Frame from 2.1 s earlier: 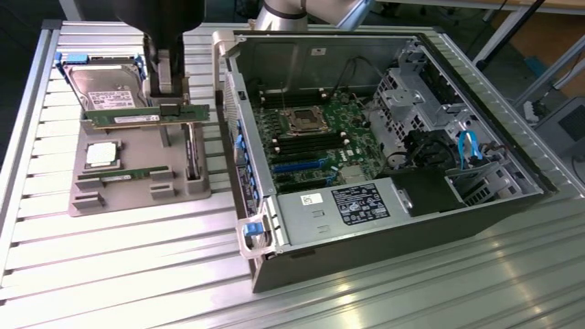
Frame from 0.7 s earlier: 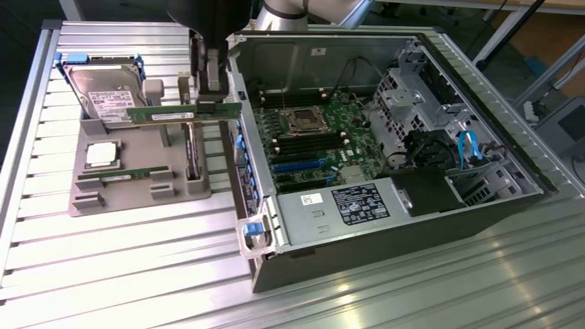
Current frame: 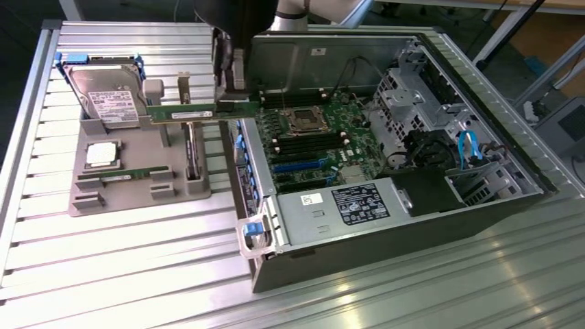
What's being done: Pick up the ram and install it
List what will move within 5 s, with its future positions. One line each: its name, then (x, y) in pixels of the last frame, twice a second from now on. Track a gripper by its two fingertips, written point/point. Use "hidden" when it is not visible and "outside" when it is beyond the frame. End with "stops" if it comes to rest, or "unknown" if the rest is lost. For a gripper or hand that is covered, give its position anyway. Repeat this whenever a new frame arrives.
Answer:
green RAM stick: (203, 111) (217, 110) (231, 110) (243, 109) (257, 108) (270, 107) (280, 106) (289, 105) (298, 105) (307, 104) (316, 103)
black robot gripper: (225, 111)/(225, 106) (238, 110)/(238, 105) (251, 109)/(251, 104) (264, 108)/(264, 103) (278, 107)/(277, 102) (291, 106)/(290, 101) (300, 105)/(299, 101) (309, 105)/(308, 100) (318, 104)/(317, 99) (327, 103)/(326, 98) (336, 102)/(335, 98)

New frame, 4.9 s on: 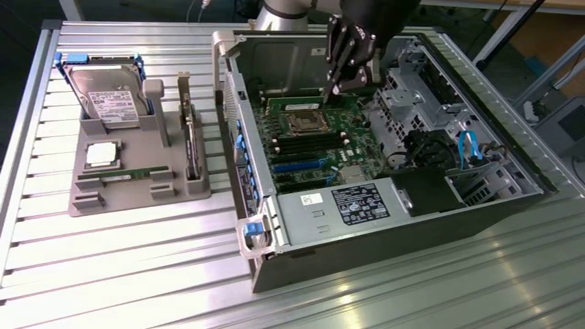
green RAM stick: (314, 103) (323, 103) (330, 102) (336, 101) (342, 101) (344, 99) (342, 96) (338, 89) (335, 84) (333, 81) (331, 78)
black robot gripper: (335, 102)/(334, 98) (343, 102)/(342, 97) (350, 101)/(349, 97) (356, 101)/(355, 96) (361, 100)/(361, 95) (362, 98)/(362, 93) (360, 95)/(359, 90) (356, 88)/(355, 83) (353, 83)/(352, 79) (351, 80)/(350, 76) (348, 77)/(347, 73)

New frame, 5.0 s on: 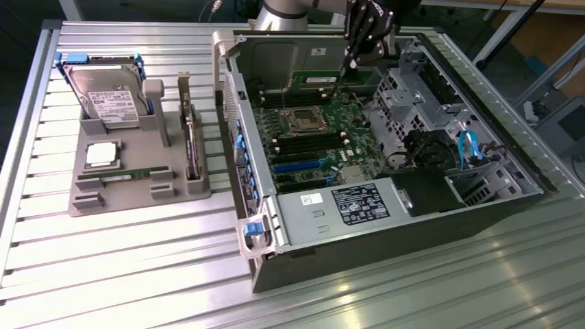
green RAM stick: (331, 78) (331, 78) (331, 79) (330, 82) (329, 85) (327, 89) (327, 89) (327, 89) (327, 92) stops
black robot gripper: (348, 77)/(347, 73) (348, 77)/(347, 73) (348, 78)/(347, 75) (346, 81)/(346, 78) (345, 84)/(344, 81) (344, 88)/(343, 84) (344, 88)/(343, 84) (344, 89)/(343, 85) (343, 91)/(342, 87) stops

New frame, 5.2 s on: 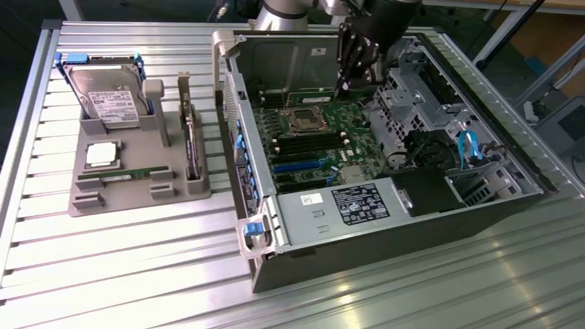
green RAM stick: (326, 97) (326, 100) (326, 102) (326, 104) (326, 106) (325, 108) (325, 109) stops
black robot gripper: (343, 96)/(342, 92) (342, 99)/(341, 95) (342, 101)/(341, 98) (341, 103)/(340, 100) (341, 105)/(340, 102) (340, 107)/(339, 103) (340, 108)/(339, 105) stops

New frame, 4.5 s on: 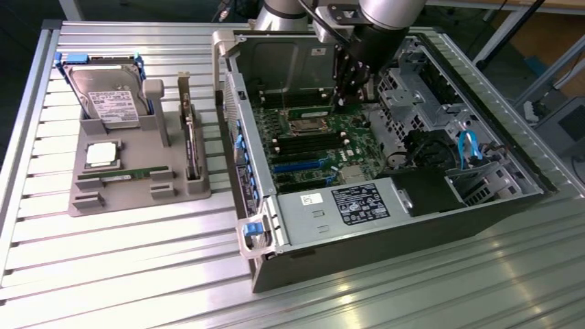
green RAM stick: (324, 112) (324, 112) (324, 112) (323, 114) (321, 117) (320, 121) (319, 122) (319, 124) (318, 126) stops
black robot gripper: (338, 111)/(337, 108) (338, 111)/(337, 108) (338, 111)/(337, 108) (337, 113)/(336, 110) (336, 116)/(335, 113) (334, 120)/(333, 116) (333, 121)/(332, 118) (332, 123)/(331, 120) (332, 125)/(331, 122) stops

